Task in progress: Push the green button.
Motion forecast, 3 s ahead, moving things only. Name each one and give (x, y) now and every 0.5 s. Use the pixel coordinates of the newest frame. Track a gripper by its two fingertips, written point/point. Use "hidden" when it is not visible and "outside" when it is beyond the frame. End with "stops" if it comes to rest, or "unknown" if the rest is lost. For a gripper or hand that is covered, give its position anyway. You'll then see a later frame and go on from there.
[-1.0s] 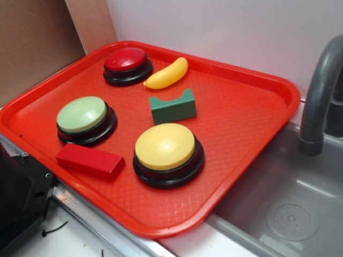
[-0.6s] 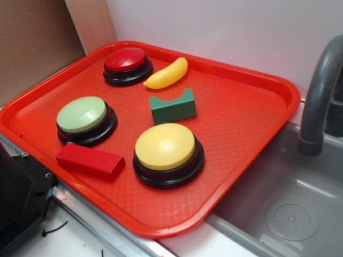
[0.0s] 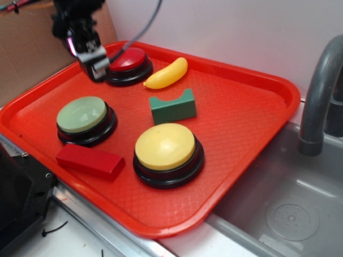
robot's right gripper: (83, 57)/(101, 74) (84, 97)/(99, 117) (79, 89)/(95, 109) (67, 53)/(85, 70) (61, 49)/(79, 66) (58, 43)/(78, 59) (56, 38)/(76, 55)

